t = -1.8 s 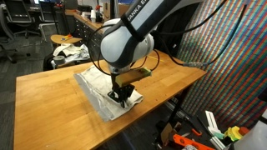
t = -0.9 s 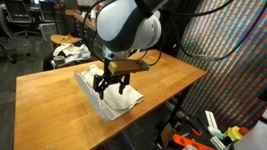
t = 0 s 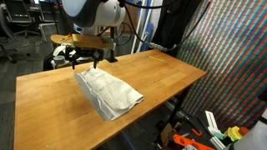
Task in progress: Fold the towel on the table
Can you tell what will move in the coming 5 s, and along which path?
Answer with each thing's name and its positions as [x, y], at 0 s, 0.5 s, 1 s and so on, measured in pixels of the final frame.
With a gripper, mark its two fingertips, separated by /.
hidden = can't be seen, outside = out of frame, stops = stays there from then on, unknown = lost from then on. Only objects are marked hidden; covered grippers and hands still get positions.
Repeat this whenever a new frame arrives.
gripper: [94, 67]/[74, 68] [100, 69]/[83, 72] [106, 68]/[93, 71] [110, 68]/[98, 71] [111, 68]/[100, 71] [111, 67]/[100, 71] [112, 66]/[102, 70] [114, 67]/[104, 71] [114, 71]/[104, 75] [111, 74]/[102, 76] [107, 74]/[105, 75]

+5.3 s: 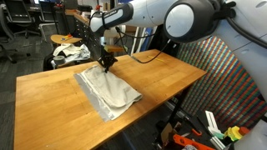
gripper: [108, 72]/[107, 73] [109, 72]/[107, 72] [108, 66]/[99, 66] [99, 63]/[86, 60] [87, 65]/[72, 65] [94, 70]/[80, 73] [94, 71]/[79, 75] [89, 73]/[79, 75] [88, 74]/[81, 75] [87, 74]/[84, 74] [82, 72]/[80, 73]

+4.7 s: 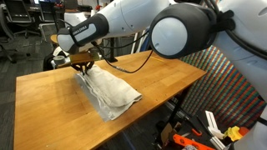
gripper: [86, 74]/[84, 74] [80, 72]/[77, 73] [81, 73]/[73, 75] [92, 65]/[78, 68] [102, 61]/[89, 65] [104, 66]/[92, 69] [105, 71]/[92, 72] [100, 71]/[86, 71] [98, 73]/[84, 73] [93, 73]/[78, 72] [94, 71]/[80, 69]

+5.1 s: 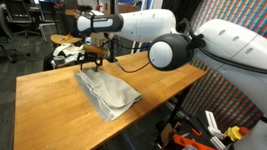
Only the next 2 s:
gripper: [96, 71]/[83, 70] [102, 72]/[89, 71] [104, 67]/[91, 65] [113, 54]/[100, 52] [127, 47]/[115, 45]

